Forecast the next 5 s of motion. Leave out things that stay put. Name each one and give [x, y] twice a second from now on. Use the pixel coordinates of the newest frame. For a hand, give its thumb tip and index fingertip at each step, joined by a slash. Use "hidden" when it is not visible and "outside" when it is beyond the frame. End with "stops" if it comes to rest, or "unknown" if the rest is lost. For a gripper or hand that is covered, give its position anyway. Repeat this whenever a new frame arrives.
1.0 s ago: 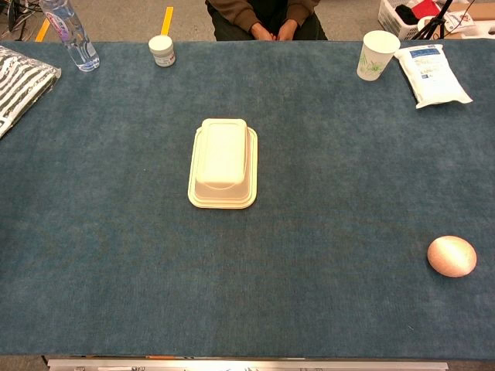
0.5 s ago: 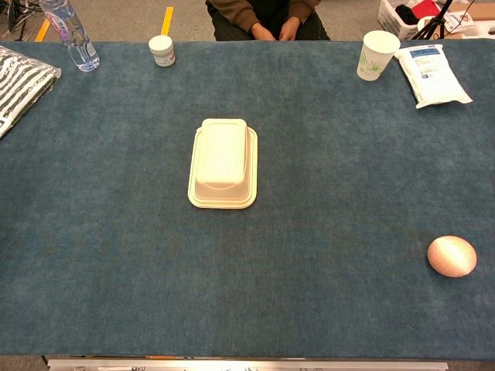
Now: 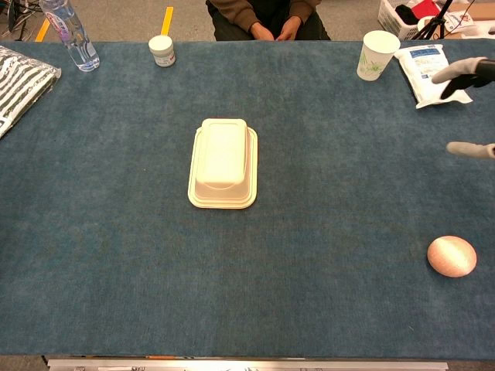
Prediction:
five-fingered robot hand: [449, 147]/[433, 80] [317, 144]/[319, 121] [236, 136]/[271, 136] [196, 148]/[228, 145] [190, 156]/[220, 152] [188, 150]/[219, 147] [190, 143]/[222, 141] [252, 118]/[290, 118] [394, 107]/[407, 94] outside outside

